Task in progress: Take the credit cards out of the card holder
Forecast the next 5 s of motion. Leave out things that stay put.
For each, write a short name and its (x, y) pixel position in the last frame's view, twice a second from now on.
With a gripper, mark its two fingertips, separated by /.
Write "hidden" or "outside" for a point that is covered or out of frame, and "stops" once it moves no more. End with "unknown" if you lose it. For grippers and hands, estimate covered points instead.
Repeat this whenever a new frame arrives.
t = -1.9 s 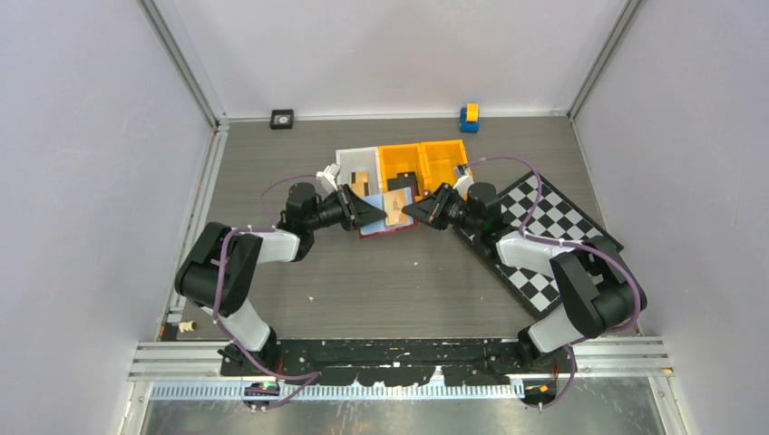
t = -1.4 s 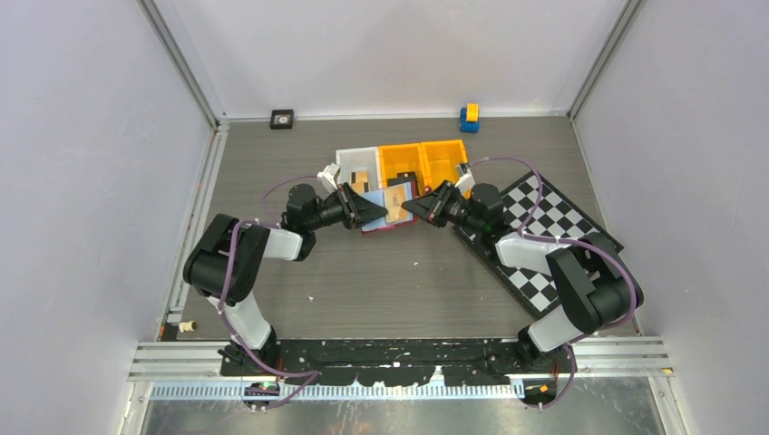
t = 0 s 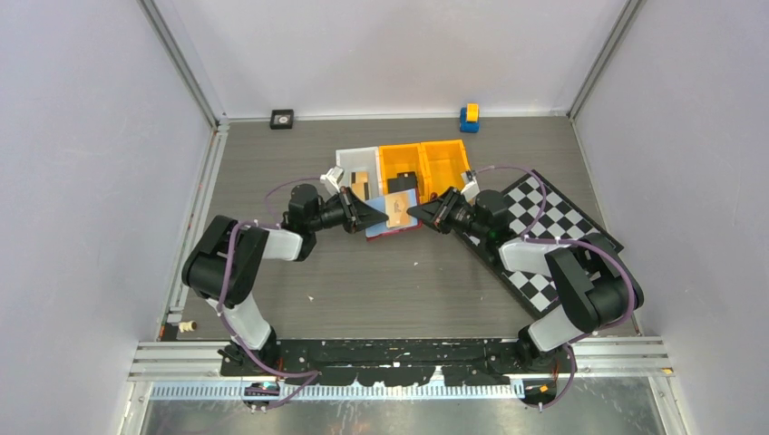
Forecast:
red card holder: (393, 214) (396, 210) (405, 208) (414, 210) (424, 215) (425, 216) (425, 215) (422, 214) (419, 212) (413, 209) (407, 206)
first orange credit card: (398, 209) (398, 208) (388, 207) (380, 204) (373, 199) (366, 178) (356, 188) stops
robot's left gripper: (387, 216)/(387, 216) (385, 214)/(385, 214) (384, 212)/(384, 211) (372, 212)/(372, 211) (366, 205)/(366, 205) (361, 179)/(361, 179) (348, 189)/(355, 185) (347, 204)/(376, 202) (335, 235)/(364, 231) (364, 231)/(385, 230) (373, 236)/(392, 236)
robot's right gripper: (409, 210)/(410, 212) (414, 208)/(414, 209) (418, 206)/(418, 207) (428, 209)/(429, 210) (439, 214)/(440, 215) (440, 215)/(441, 216) (440, 214)/(441, 215) (436, 214)/(437, 215) (438, 214)/(439, 214) (428, 210)/(428, 211) (426, 208)/(427, 209)

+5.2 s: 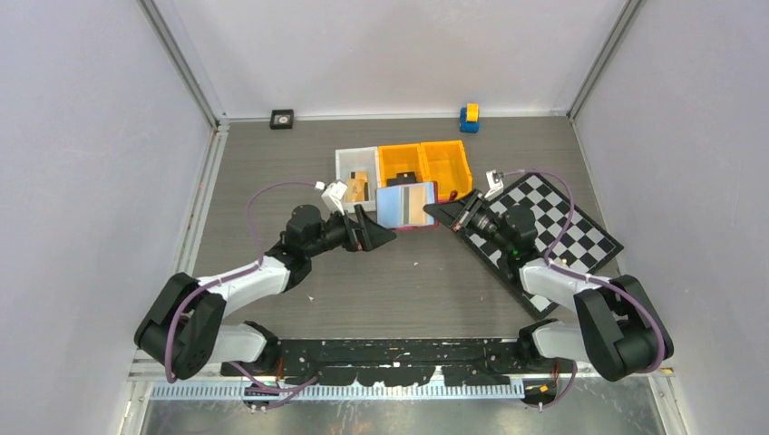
red card holder: (406, 205) (401, 207) (400, 213) (399, 219) (397, 224) (393, 227) (388, 230) stops
robot's left gripper: (377, 232)/(394, 233) (378, 222)/(389, 221) (376, 220)/(380, 221) (379, 225)/(380, 225) (379, 229)/(379, 229) (378, 230)/(380, 230) stops
robot's right gripper: (425, 207)/(425, 207) (422, 206)/(422, 206) (420, 214)/(420, 214) (414, 220)/(414, 221) (416, 223)/(419, 224) (409, 225)/(410, 225) (400, 229)/(401, 229) stops

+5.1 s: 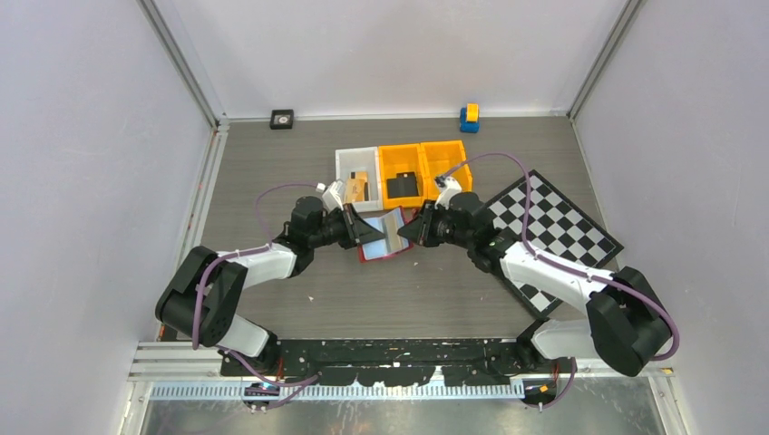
red card holder: (384, 234) (383, 240) (388, 239) (397, 233) (404, 228) (401, 223) (401, 219) (404, 219) (404, 220) (399, 225) (399, 231)
second orange credit card: hidden hidden hidden (388, 236) (391, 231) (387, 225) (386, 221) (389, 220) (388, 222) (384, 226) (385, 231)
robot's left gripper: (382, 235)/(383, 235) (382, 239)/(383, 239) (381, 239)/(388, 237) (376, 234)/(384, 231) (376, 229)/(385, 225) (370, 226)/(383, 219) (382, 221)/(383, 219) (380, 215)/(380, 215) (378, 217)/(378, 217) (373, 221)/(373, 221) (376, 227)/(377, 227)
robot's right gripper: (399, 232)/(401, 232) (394, 240)/(396, 240) (403, 236)/(406, 235) (416, 228)/(419, 227) (415, 228)/(418, 228) (418, 221)/(420, 221) (417, 219)/(419, 219) (425, 218)/(427, 218) (431, 220)/(433, 221) (439, 215)/(447, 217) (413, 225)/(416, 225)

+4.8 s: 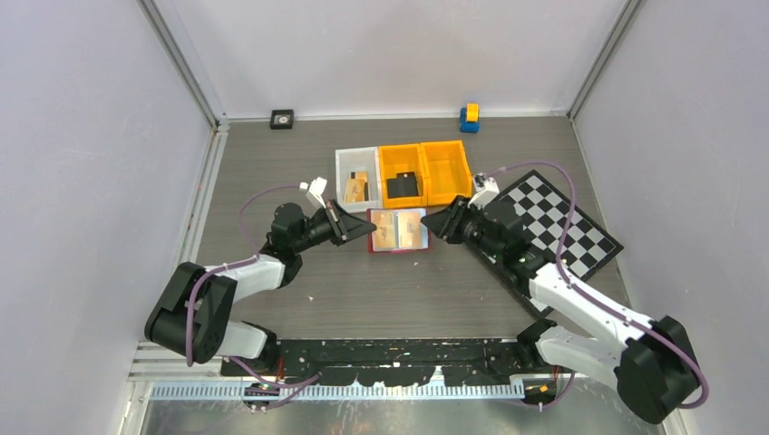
red card holder: (398, 230) (401, 232) (402, 231) (402, 225) (402, 223) (397, 226) (391, 221) (377, 223) (345, 217) (327, 214) (320, 215)
second orange credit card: (383, 230) (386, 232) (388, 230) (387, 224) (387, 221) (390, 223) (393, 219) (411, 211) (404, 193) (379, 184) (366, 186)
robot's left gripper: (375, 226)/(375, 225) (378, 229)/(378, 228) (380, 225)/(380, 225) (380, 219)/(381, 219) (379, 215)/(379, 215) (381, 220)/(381, 219) (376, 215)/(376, 215) (366, 216)/(366, 215) (335, 213)/(336, 212) (310, 211)/(312, 211) (310, 214)/(311, 214)
robot's right gripper: (423, 219)/(428, 219) (408, 230)/(410, 230) (400, 231)/(402, 232) (395, 226)/(397, 227) (396, 223)/(397, 223) (399, 226)/(399, 226) (404, 219)/(404, 219) (424, 212)/(424, 212) (416, 202)/(416, 202) (372, 177)/(373, 177) (361, 180)/(372, 183)

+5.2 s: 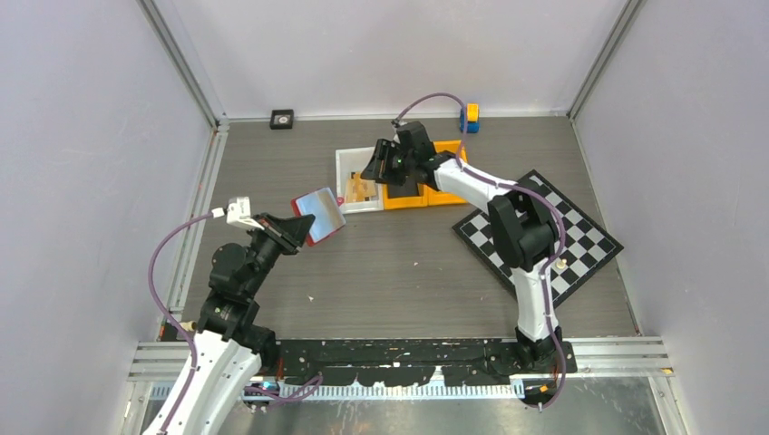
red card holder: (318, 215) (325, 221) (331, 220) (346, 226) (368, 234) (373, 224) (375, 230) (379, 234) (384, 227) (385, 210) (382, 201)
robot's left gripper: (310, 214)/(312, 214) (317, 218)/(318, 217) (320, 217)/(321, 217) (335, 221)/(336, 221) (356, 229)/(357, 228) (363, 220)/(364, 220) (365, 227)/(366, 227) (369, 233)/(370, 233) (373, 226)/(374, 227) (377, 202)/(377, 202) (382, 175)/(383, 175)
robot's right gripper: (362, 177)/(376, 181) (378, 187)/(400, 192) (403, 212)/(426, 214) (412, 209)/(435, 211) (403, 212)/(425, 215) (404, 202)/(424, 206) (389, 202)/(406, 207) (399, 208)/(415, 210) (406, 205)/(416, 212) (407, 206)/(413, 211) (420, 205)/(428, 212)

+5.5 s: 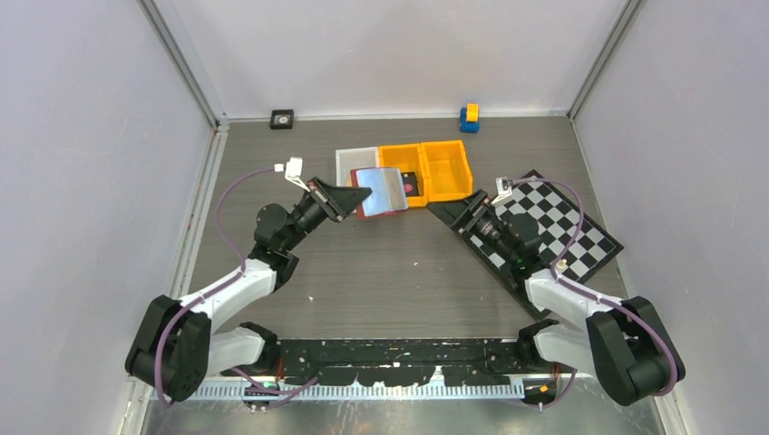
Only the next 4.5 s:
red card holder: (380, 192) (369, 195) (376, 199) (377, 198) (380, 198) (383, 199) (386, 205) (383, 219) stops
robot's left gripper: (369, 189)/(370, 188) (357, 193)/(358, 193) (365, 196)/(365, 197) (365, 195)/(366, 195) (367, 195)/(367, 195) (364, 193)/(365, 193) (369, 201)/(369, 201) (367, 204)/(377, 205) (383, 205)/(383, 205) (383, 203)/(383, 203)
robot's right gripper: (429, 203)/(437, 211) (419, 195)/(425, 204) (414, 193)/(419, 201) (409, 197)/(414, 205) (400, 203)/(402, 210) (408, 207)/(408, 208) (412, 209)/(412, 209) (405, 227)/(406, 227) (402, 228)/(408, 227) (411, 224)/(412, 224)

